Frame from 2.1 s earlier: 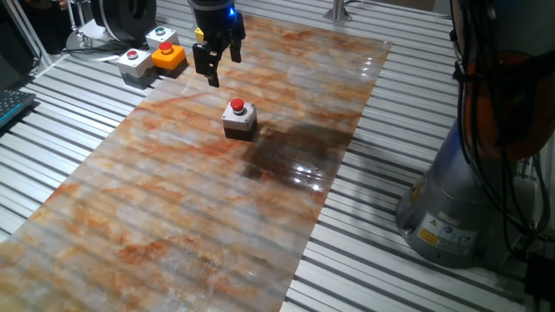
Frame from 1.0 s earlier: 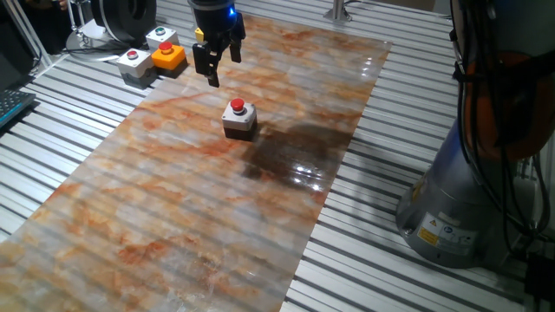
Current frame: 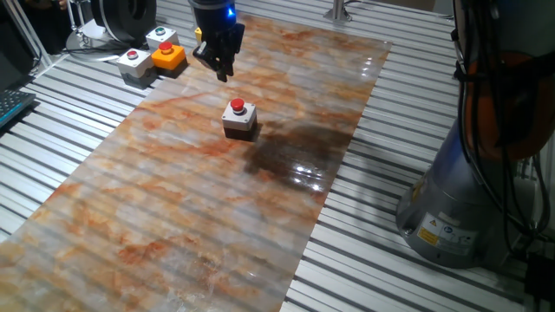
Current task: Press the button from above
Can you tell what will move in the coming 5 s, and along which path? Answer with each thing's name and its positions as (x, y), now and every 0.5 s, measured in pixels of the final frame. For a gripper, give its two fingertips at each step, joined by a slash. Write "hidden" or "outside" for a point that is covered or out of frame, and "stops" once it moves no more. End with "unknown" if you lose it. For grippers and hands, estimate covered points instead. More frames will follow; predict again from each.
gripper: (222, 80)/(230, 73) (226, 77)/(226, 77) (226, 77)/(226, 77) (226, 77)/(226, 77) (226, 77)/(226, 77) (226, 75)/(226, 75) (226, 72)/(226, 72) (226, 70)/(226, 70) (227, 69)/(227, 69) stops

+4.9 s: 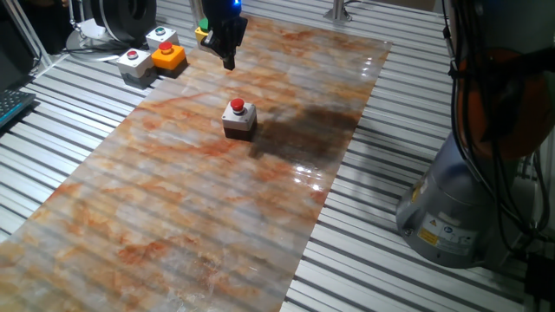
gripper: (230, 67)/(230, 67) (230, 67)/(230, 67) (230, 67)/(230, 67) (230, 69)/(230, 69) (231, 71)/(231, 71) (231, 75)/(231, 75) (232, 79)/(232, 79) (232, 83)/(232, 83) (232, 86)/(232, 86) (233, 88)/(233, 88) (233, 90)/(233, 90)

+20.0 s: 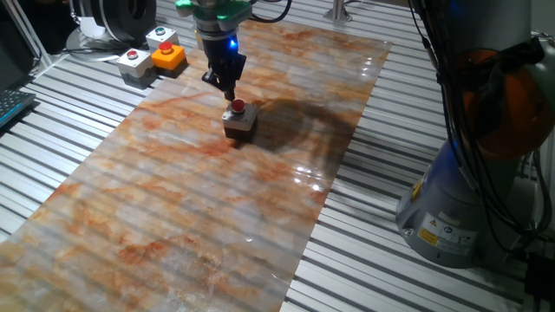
gripper: (231, 99)/(231, 99) (229, 98)/(229, 98) (228, 99)/(228, 99) (227, 99)/(227, 99) (227, 99)/(227, 99) (227, 99)/(227, 99) (227, 99)/(227, 99) (227, 99)/(227, 99) (228, 99)/(228, 99) (228, 93)/(228, 93) (228, 83)/(228, 83)

